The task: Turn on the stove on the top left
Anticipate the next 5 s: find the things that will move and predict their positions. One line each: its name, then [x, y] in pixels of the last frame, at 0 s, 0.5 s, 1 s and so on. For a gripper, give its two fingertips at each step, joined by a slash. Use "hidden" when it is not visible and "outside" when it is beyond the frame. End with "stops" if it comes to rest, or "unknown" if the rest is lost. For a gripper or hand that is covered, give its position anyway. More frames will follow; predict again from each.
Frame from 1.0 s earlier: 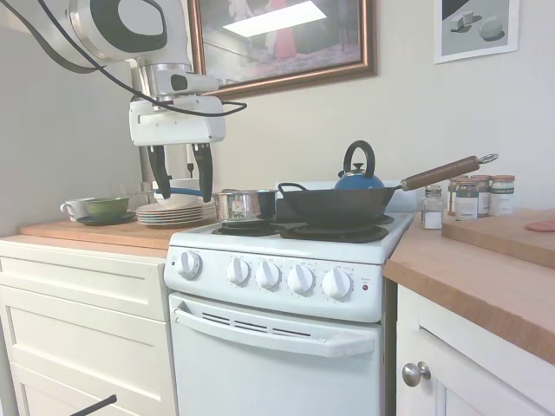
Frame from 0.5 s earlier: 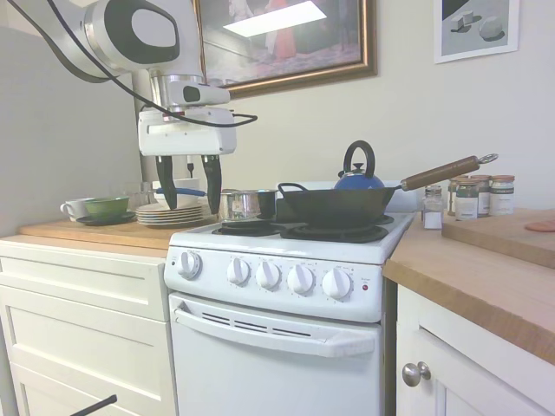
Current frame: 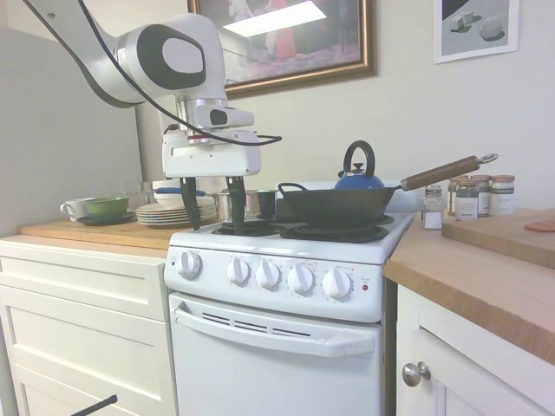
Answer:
gripper: [235, 228]/[201, 226] [241, 237]/[220, 235] [241, 241]/[234, 241] [246, 248]/[245, 248] [256, 258]/[256, 258] [265, 260]/[265, 260] [272, 266]/[272, 266] [268, 265]/[268, 265] [258, 264]/[258, 264] [257, 264]/[257, 264] [257, 270]/[257, 270]

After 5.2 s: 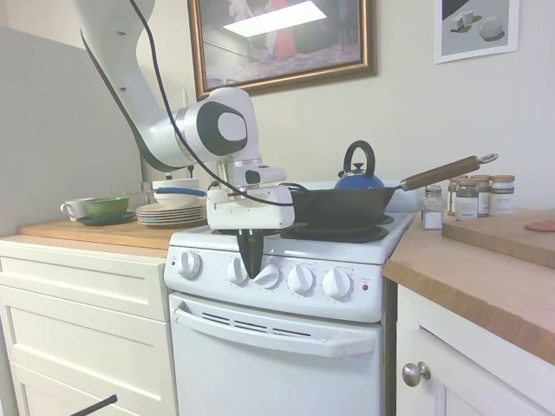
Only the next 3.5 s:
gripper: [257, 274]/[257, 274] [260, 277]/[260, 277] [258, 282]/[258, 282] [252, 278]/[252, 278] [244, 256]/[244, 256] [236, 246]/[236, 246] [232, 237]/[232, 237] [235, 237]/[227, 236]

